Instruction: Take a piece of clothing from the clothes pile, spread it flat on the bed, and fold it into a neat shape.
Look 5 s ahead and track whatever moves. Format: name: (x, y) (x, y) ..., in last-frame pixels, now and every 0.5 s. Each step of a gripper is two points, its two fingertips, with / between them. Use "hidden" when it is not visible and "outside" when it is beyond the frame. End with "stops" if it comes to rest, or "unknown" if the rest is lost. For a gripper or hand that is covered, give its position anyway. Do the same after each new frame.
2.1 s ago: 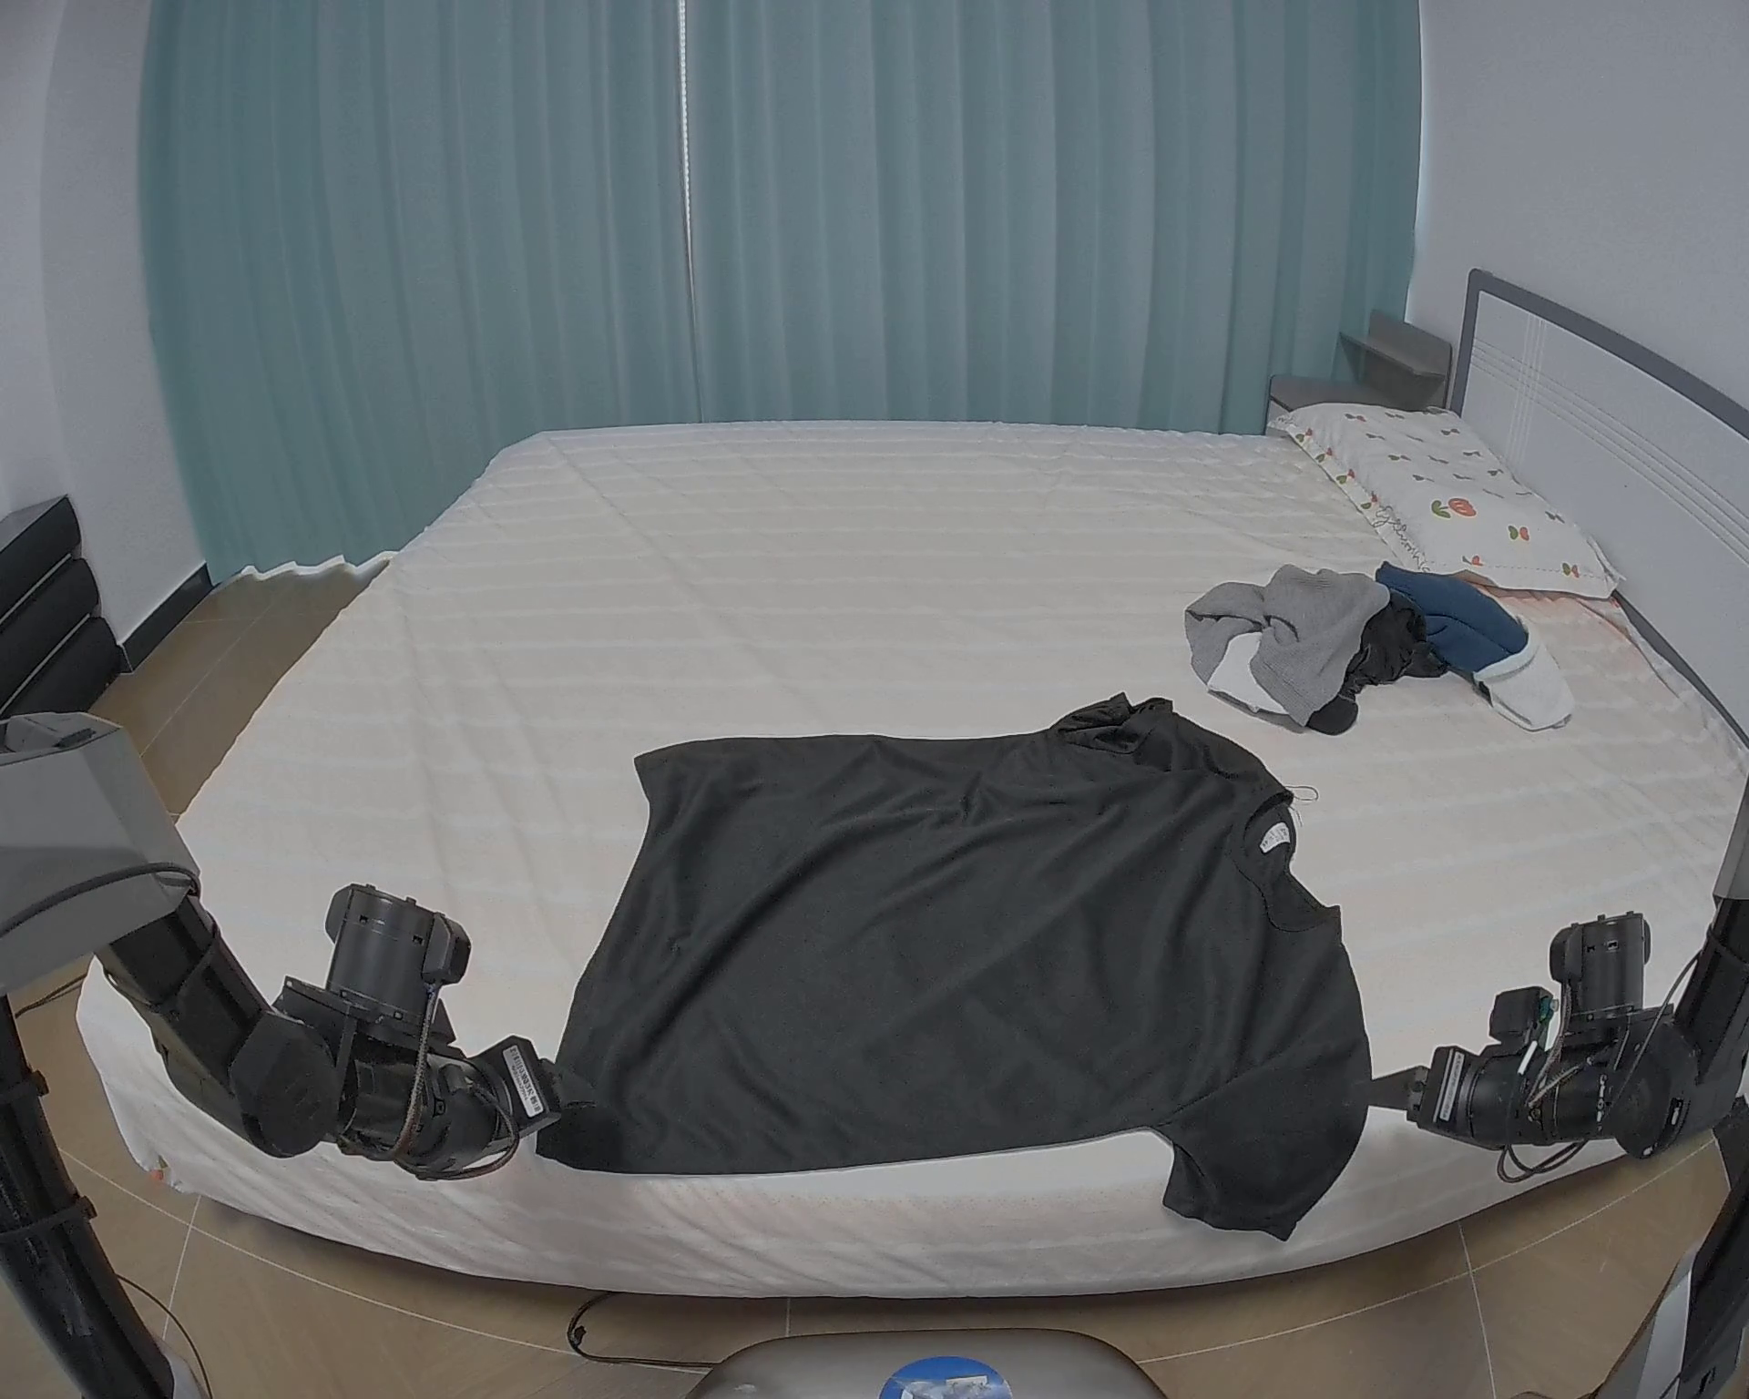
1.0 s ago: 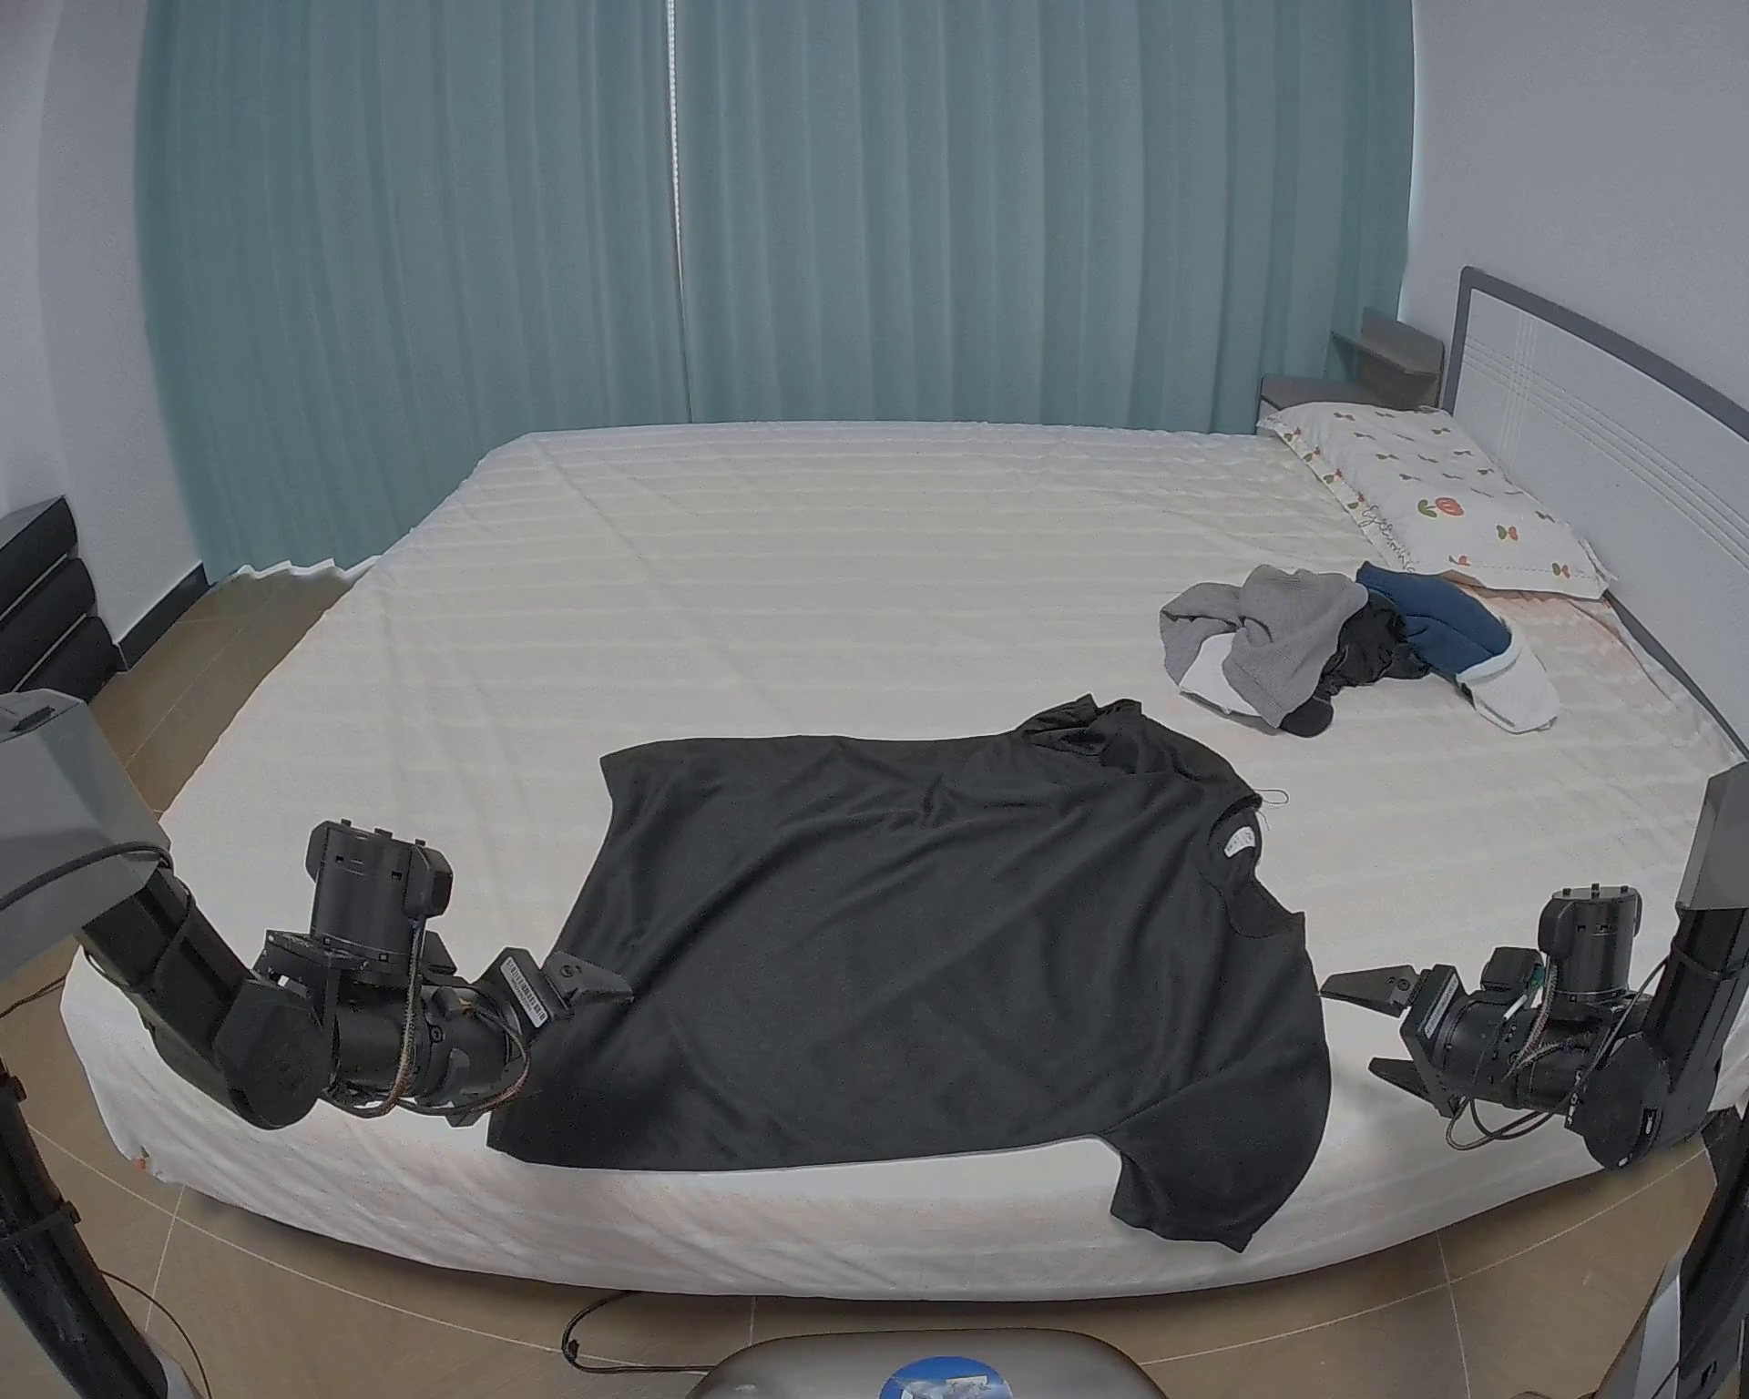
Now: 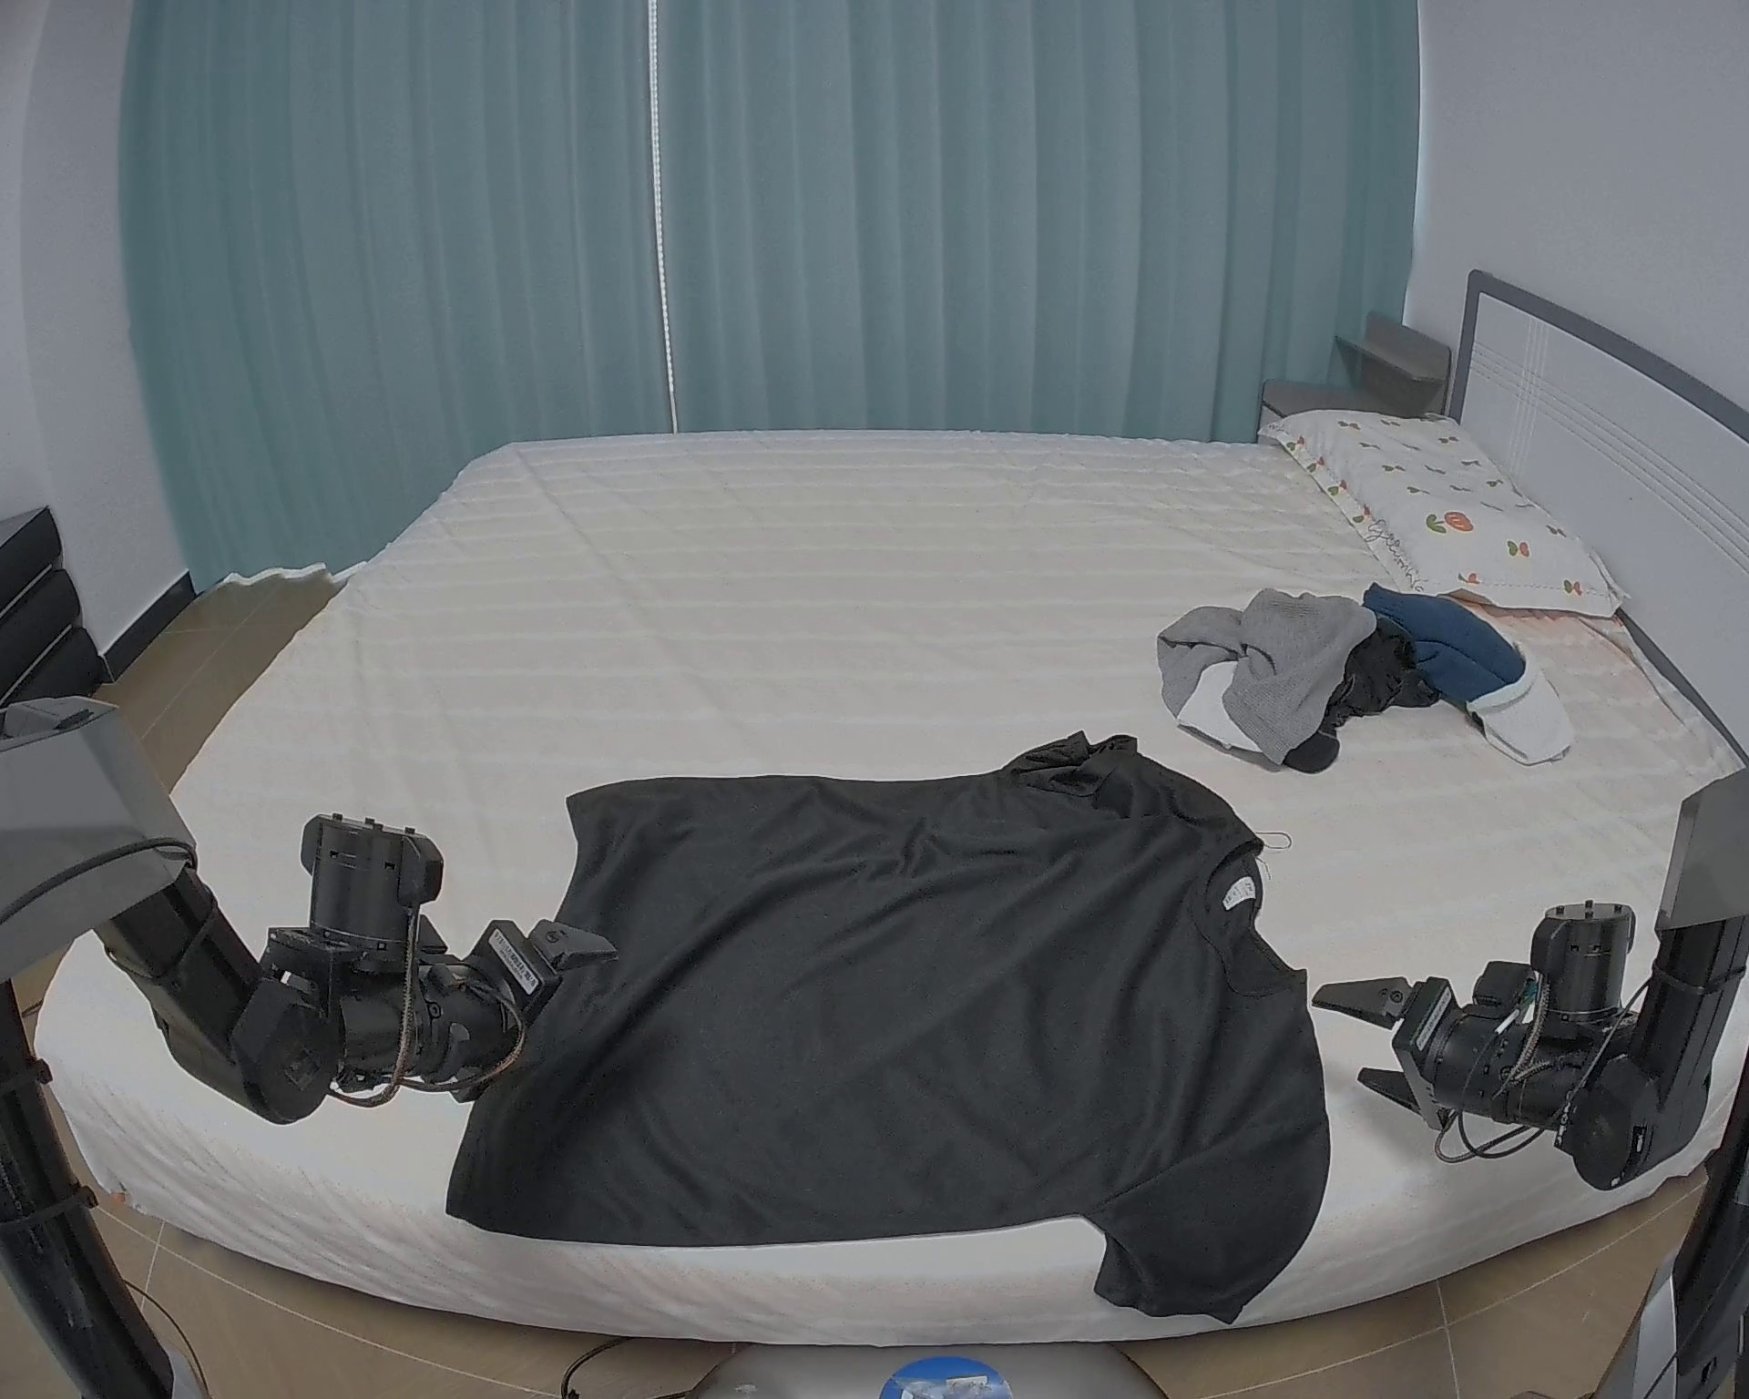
black t-shirt: (921, 1019) (934, 1032) (946, 1045) (959, 1058) (959, 1058) (959, 1058) (958, 1057) (950, 1052) stops
robot's left gripper: (534, 1050)/(606, 953) (529, 1048)/(600, 950) (530, 1041)/(601, 943) (538, 928)/(601, 830) (547, 815)/(609, 732) (559, 860)/(626, 787) (582, 862)/(638, 806) (587, 806)/(591, 803) (560, 796)/(564, 792) (546, 796)/(551, 791) (514, 848)/(573, 774)

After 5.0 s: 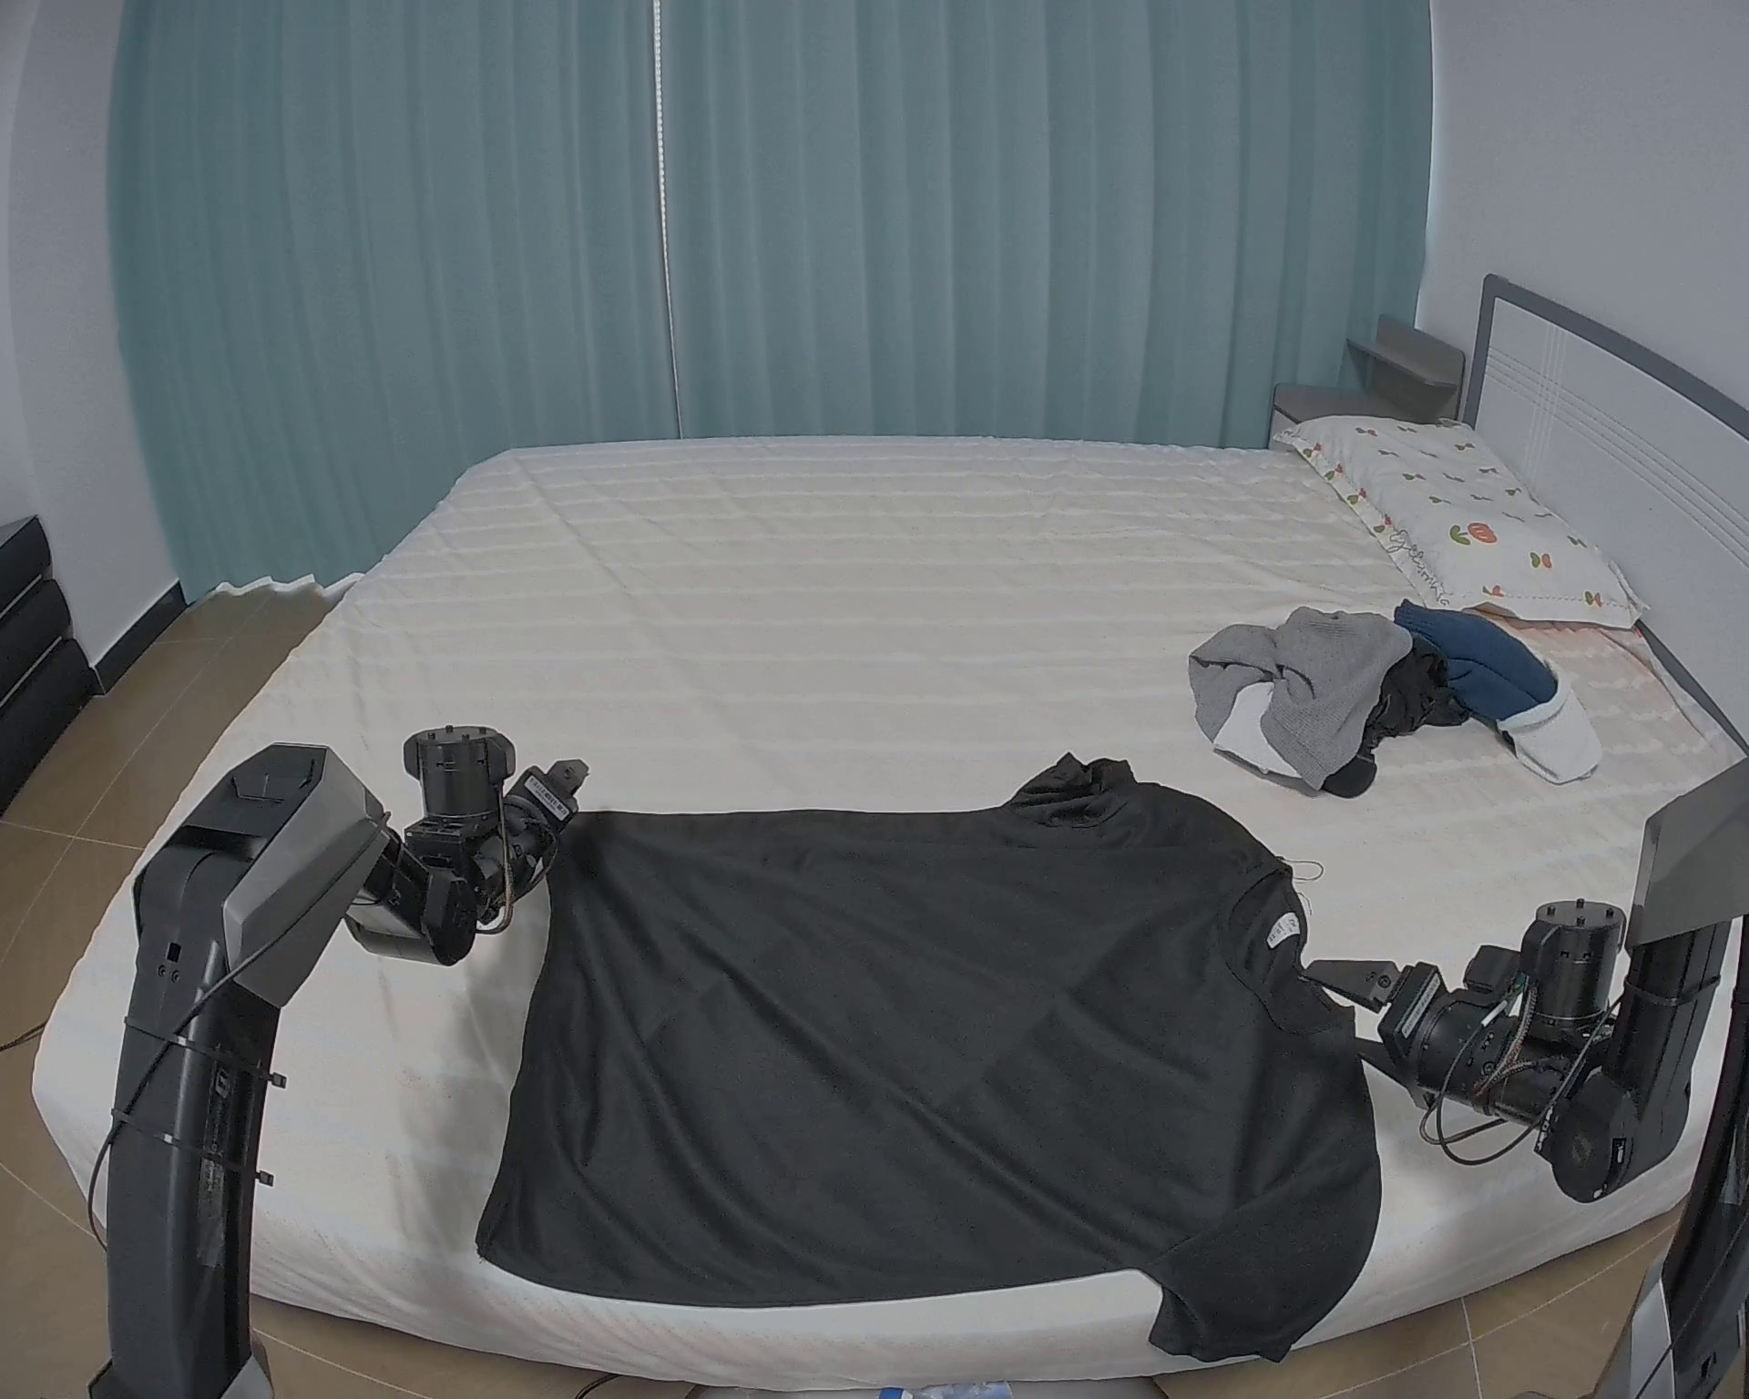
black t-shirt: (937, 1049) (937, 1049) (937, 1049) (937, 1049) (937, 1049) (937, 1049) (937, 1046) (937, 1044) (937, 1044) (936, 1032) (932, 978)
robot's left gripper: (514, 848)/(573, 774) (501, 859)/(546, 771) (501, 857)/(544, 767) (503, 862)/(547, 772) (504, 863)/(550, 775) (505, 865)/(551, 776) (504, 865)/(551, 776) (504, 864)/(550, 776) (502, 869)/(549, 780) (497, 877)/(547, 784) (495, 1034)/(561, 947)
robot's right gripper: (1317, 956)/(1359, 1029) (1272, 895)/(1334, 957) (1253, 803)/(1323, 860) (1232, 791)/(1310, 826) (1203, 799)/(1280, 830) (1234, 807)/(1239, 808) (1240, 763)/(1245, 765) (1230, 760)/(1235, 762) (1216, 776)/(1296, 810) (1282, 844)/(1354, 903) (1328, 873)/(1382, 946)

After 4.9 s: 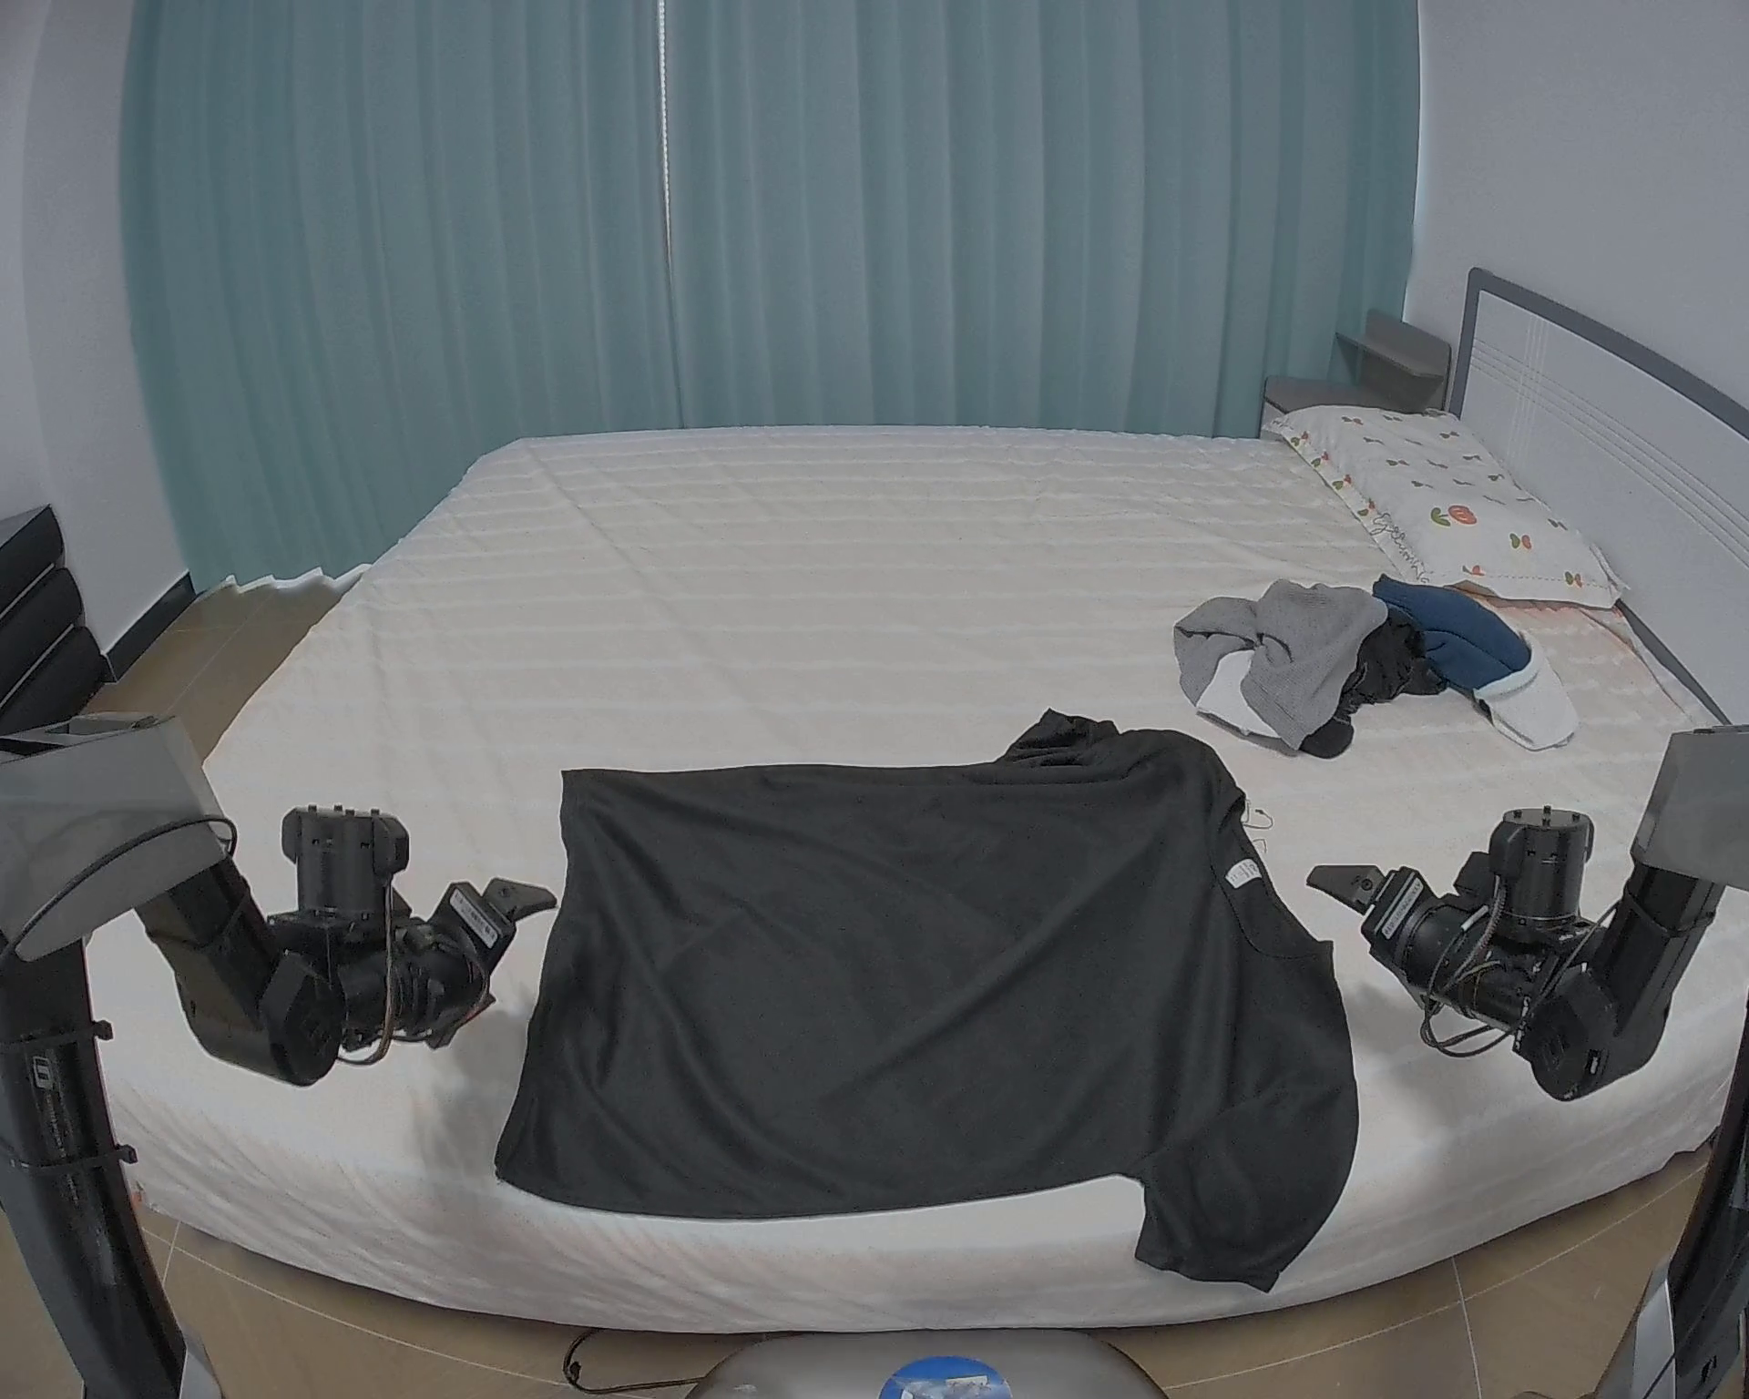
black t-shirt: (932, 984) (932, 956) (893, 961) (884, 964) stops
robot's left gripper: (492, 1007)/(553, 917) (512, 1063)/(580, 974) (486, 1089)/(570, 1021) (446, 1129)/(538, 1070) (445, 1157)/(536, 1097) (452, 1148)/(538, 1083) (467, 1150)/(516, 1115) (455, 1156)/(460, 1153) (434, 1155)/(439, 1151) stops
robot's right gripper: (1321, 866)/(1378, 939) (1328, 910)/(1379, 983) (1320, 935)/(1373, 1006) (1308, 943)/(1362, 1012) (1292, 969)/(1348, 1033) (1286, 979)/(1343, 1042) (1286, 983)/(1344, 1044) (1272, 1056)/(1345, 1094) (1225, 1099)/(1300, 1127) (1283, 1142)/(1287, 1143) (1313, 1157)/(1317, 1158)

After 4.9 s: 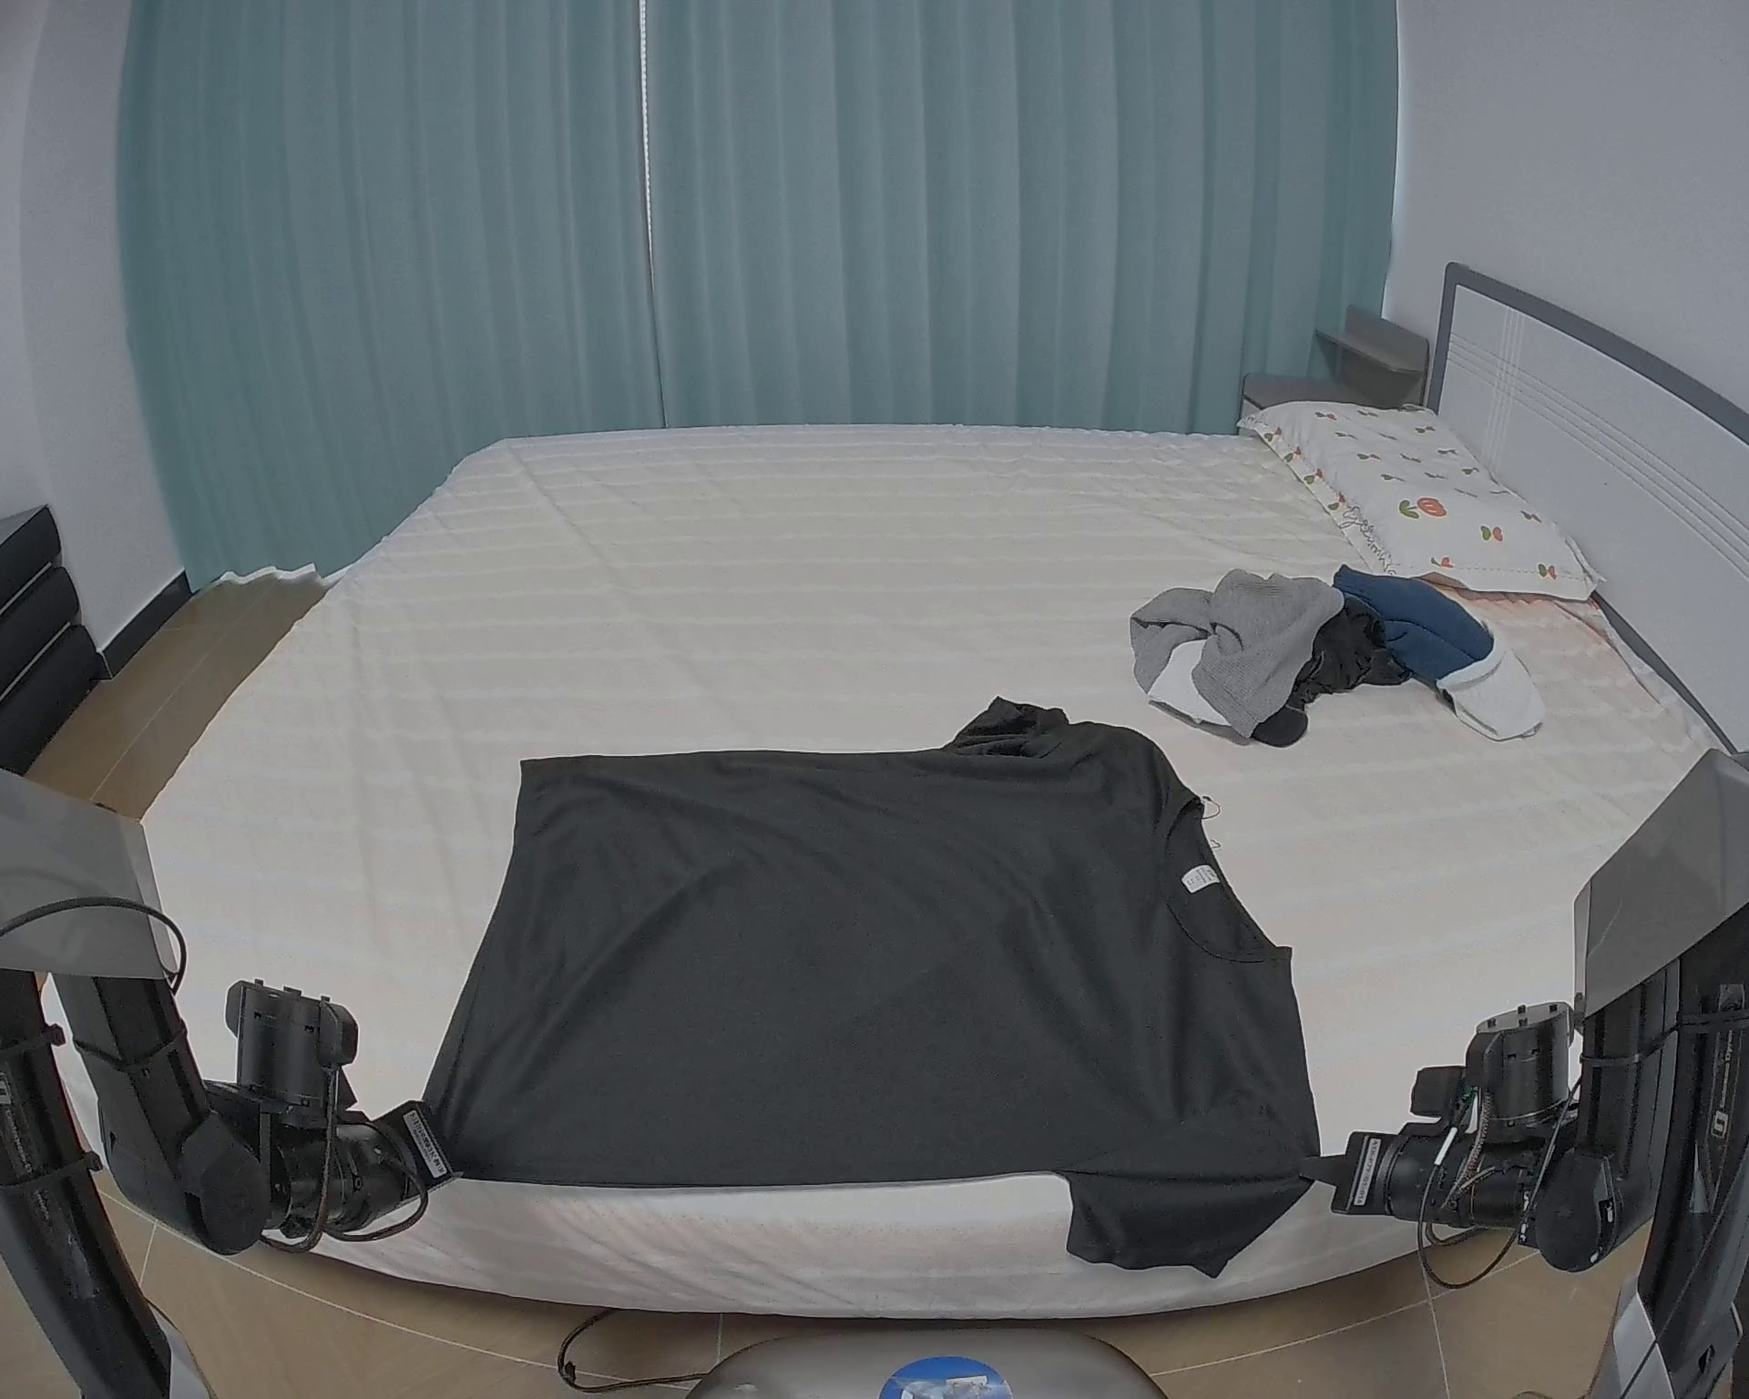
black t-shirt: (883, 976) (885, 980) (888, 984) (888, 984) (896, 986) (921, 1019) (946, 1052) (940, 1066) (934, 1079) stops
robot's left gripper: (437, 1164)/(443, 1161) (452, 1183)/(458, 1180) (452, 1187)/(466, 1181) (405, 1164)/(498, 1109) (394, 1137)/(481, 1074) (398, 1131)/(486, 1067) (407, 1132)/(495, 1068) (427, 1131)/(507, 1058) (446, 1124)/(517, 1043) (449, 1127)/(520, 1046) (454, 1135)/(526, 1055)
robot's right gripper: (1312, 1154)/(1317, 1155) (1323, 1170)/(1328, 1170) (1305, 1175)/(1329, 1175) (1272, 1124)/(1353, 1143) (1283, 1062)/(1356, 1096) (1303, 1007)/(1370, 1052) (1281, 921)/(1348, 967) (1173, 793)/(1253, 846) (1096, 783)/(1192, 812) (1070, 780)/(1164, 802) (1082, 787)/(1150, 800)

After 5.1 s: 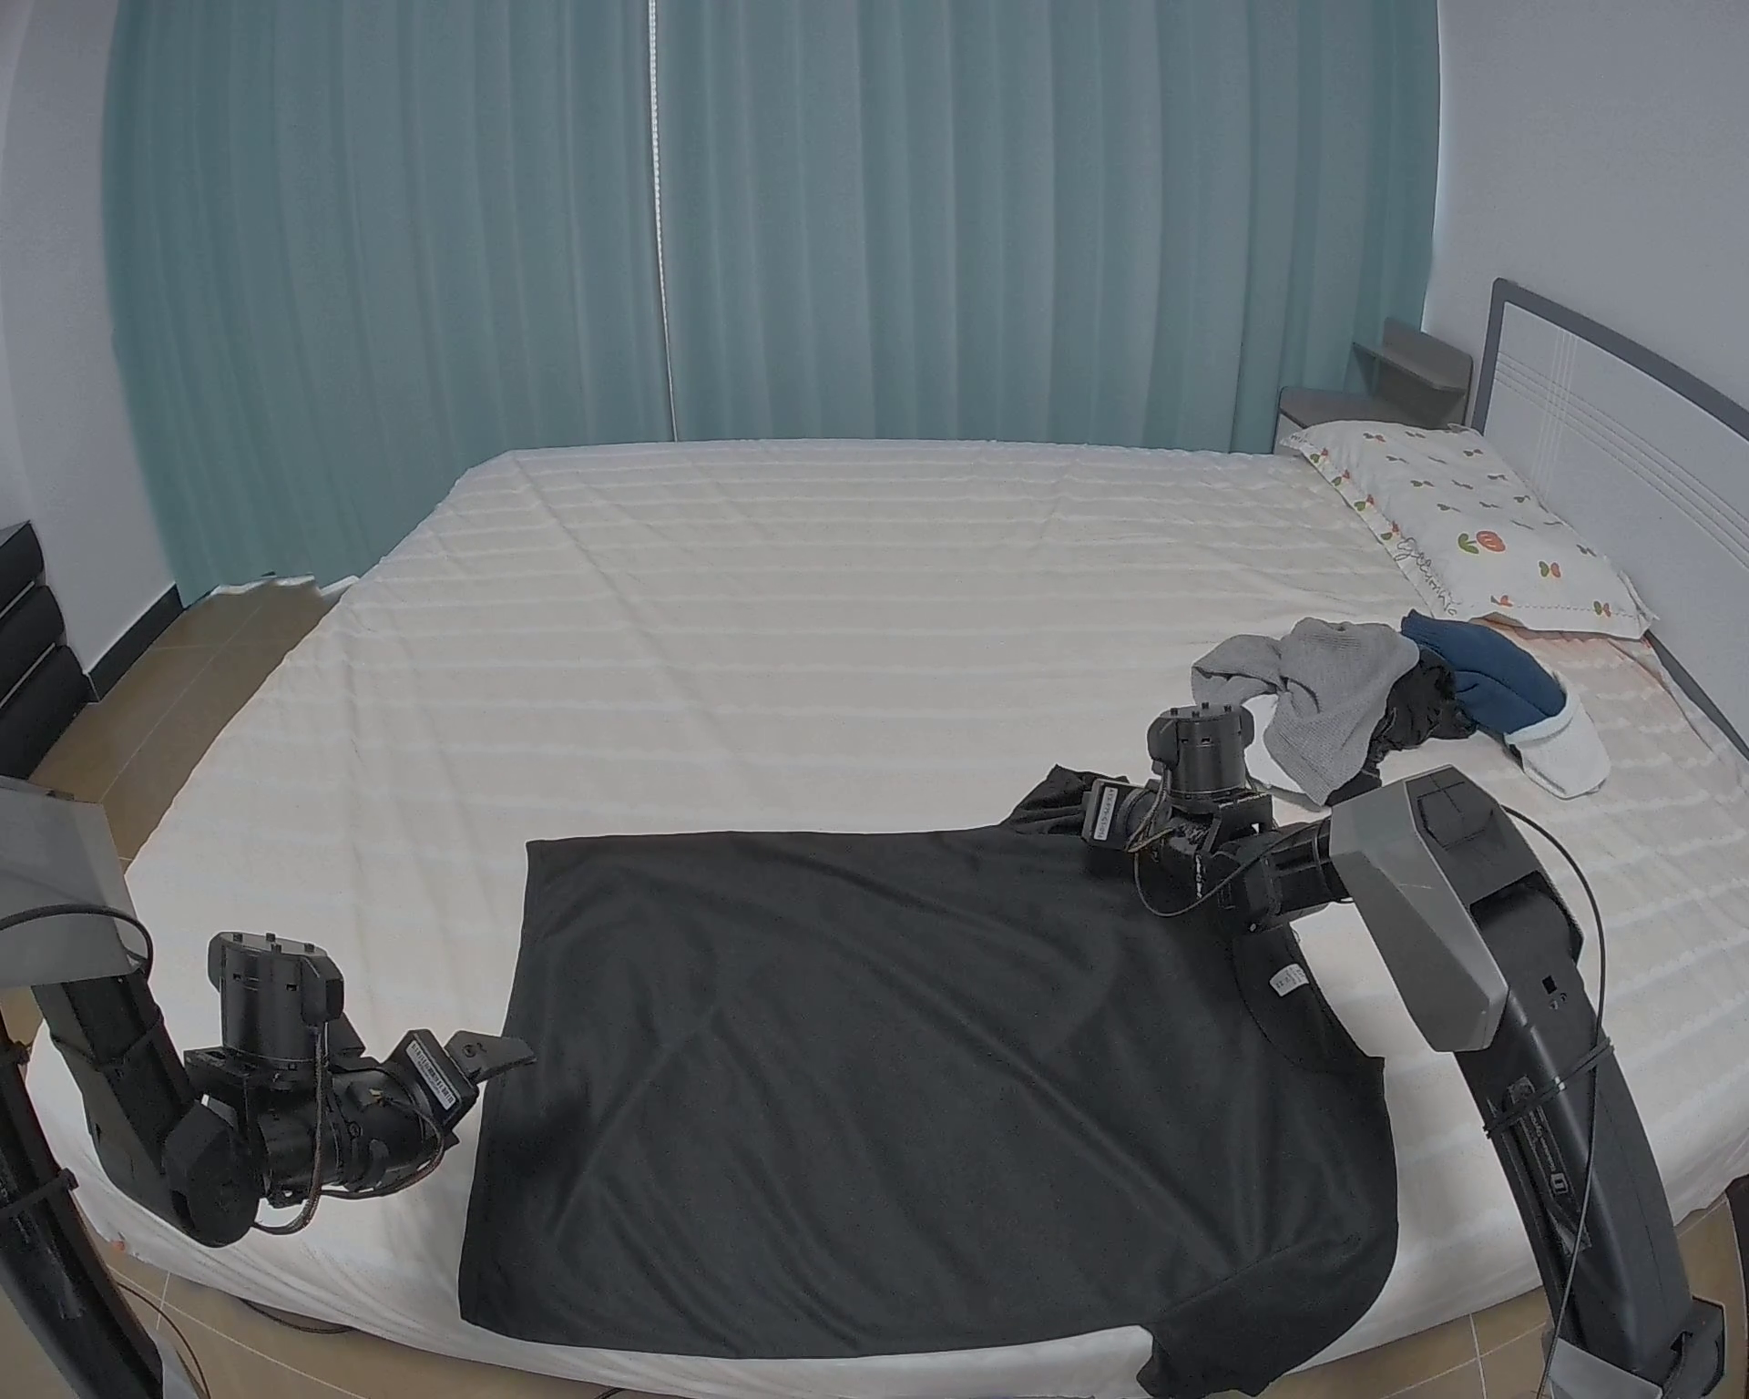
black t-shirt: (929, 1087) (929, 1082) (932, 1077) (932, 1075) (932, 1074) (932, 1074) (931, 1060) (928, 1025) (926, 976) stops
robot's left gripper: (454, 1135)/(527, 1056) (455, 1137)/(527, 1057) (454, 1137)/(527, 1057) (455, 1136)/(528, 1057) (455, 1136)/(528, 1056) (456, 1127)/(528, 1047) (456, 1106)/(526, 1023) (455, 1128)/(526, 1045) (468, 1166)/(548, 1094) (488, 1170)/(578, 1119) (499, 1167)/(594, 1124)
robot's right gripper: (1101, 784)/(1132, 790) (1142, 742)/(1147, 743) (1159, 722)/(1185, 729) (1136, 731)/(1219, 768) (1189, 751)/(1193, 753) (1206, 731)/(1224, 741) (1188, 757)/(1265, 801) (1243, 833)/(1317, 890) (1283, 959)/(1340, 1031) (1286, 971)/(1341, 1041) (1286, 977)/(1342, 1045)

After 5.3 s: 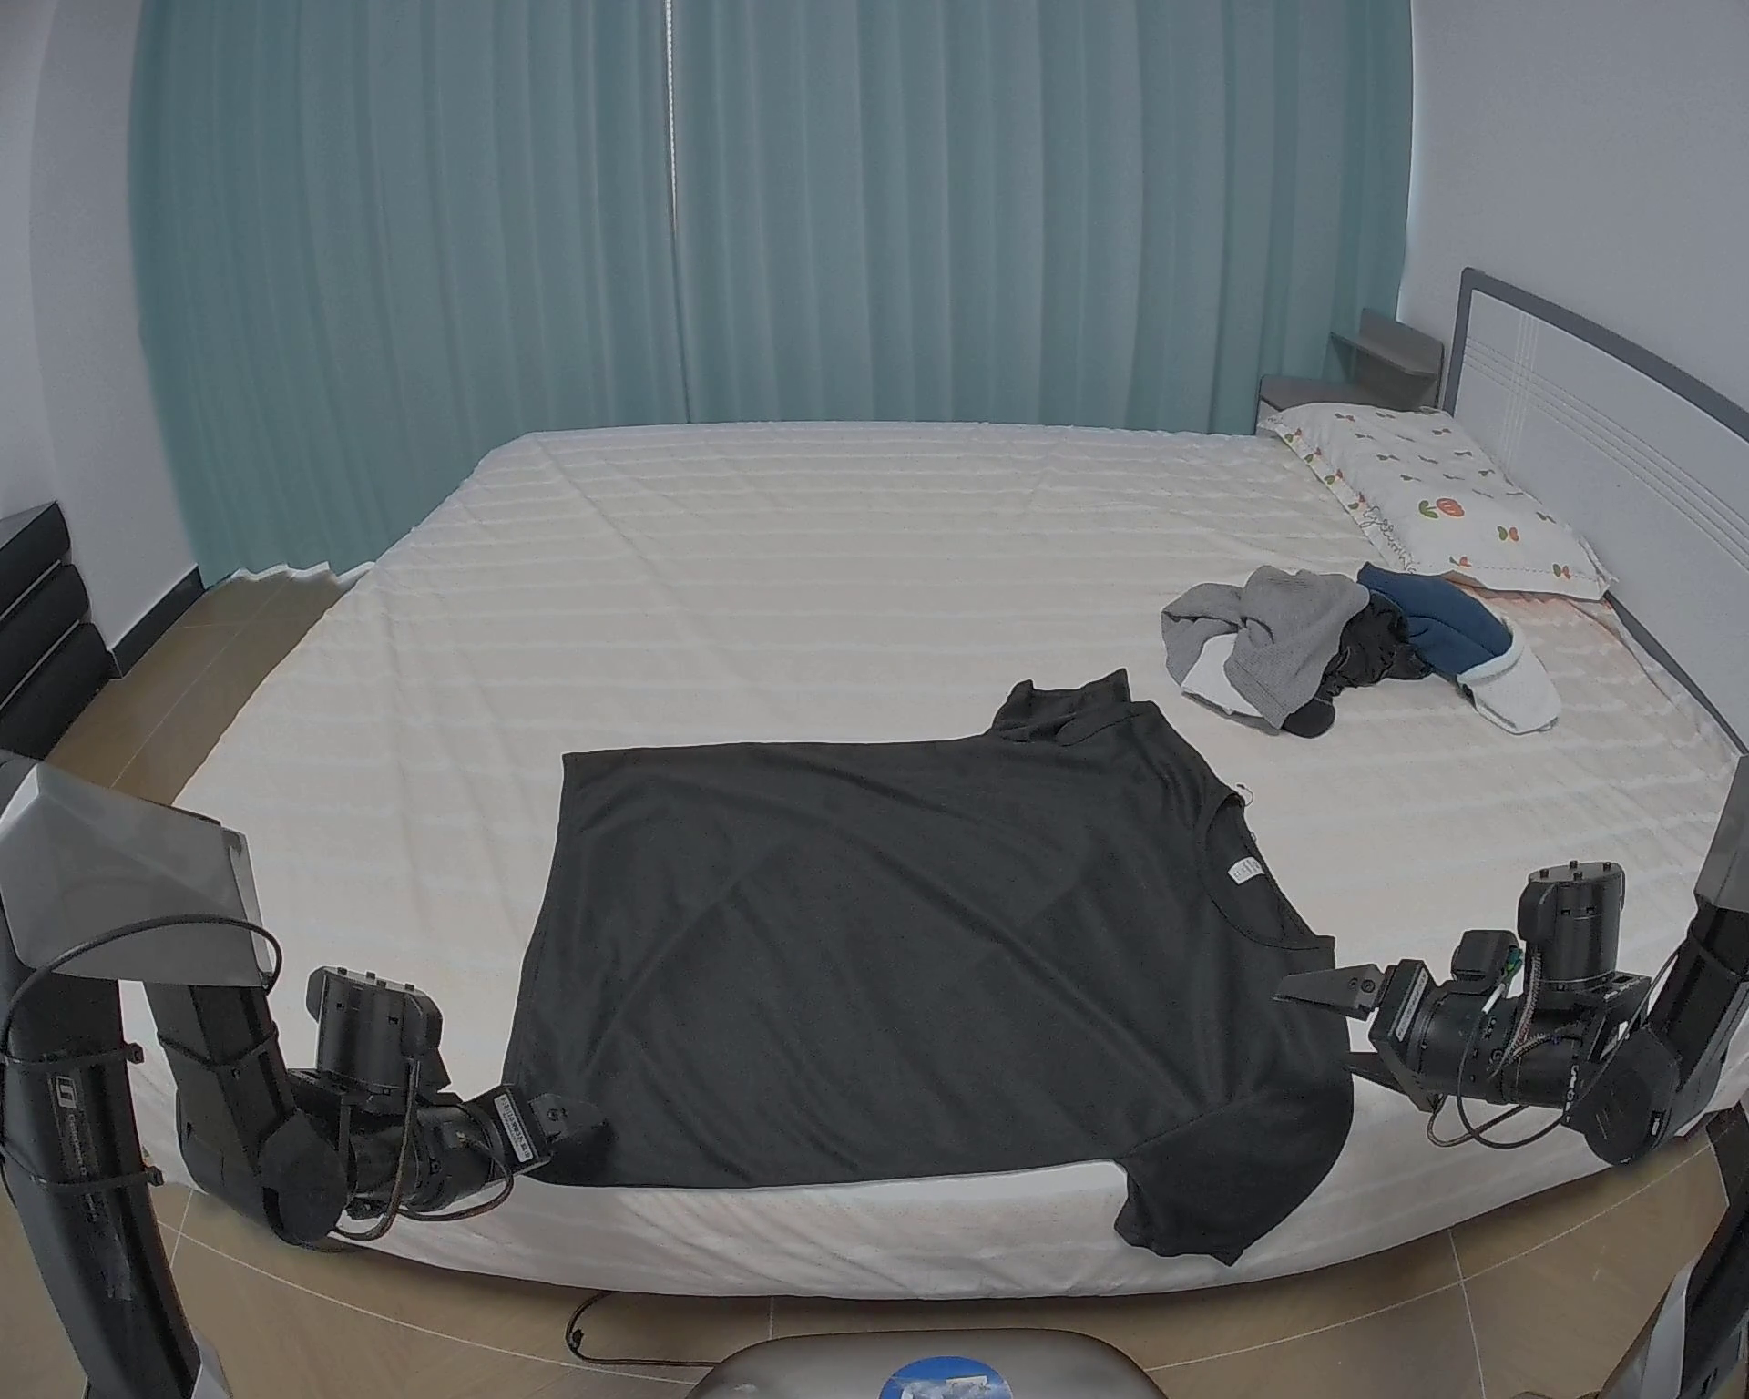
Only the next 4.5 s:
robot's left gripper: (498, 1160)/(595, 1117) (532, 1159)/(544, 1153) (518, 1149)/(523, 1146) (506, 1109)/(511, 1104) (498, 1099)/(503, 1095) (496, 1099)/(501, 1095) (503, 1116)/(509, 1112) stops
robot's right gripper: (1287, 976)/(1343, 1045) (1286, 978)/(1342, 1047) (1293, 1004)/(1361, 1057) (1308, 1031)/(1385, 1074) (1316, 1039)/(1346, 1056) (1327, 985)/(1331, 988) (1295, 931)/(1348, 978) (1304, 1024)/(1367, 1062) (1255, 1087)/(1324, 1106) (1301, 1089)/(1310, 1091)

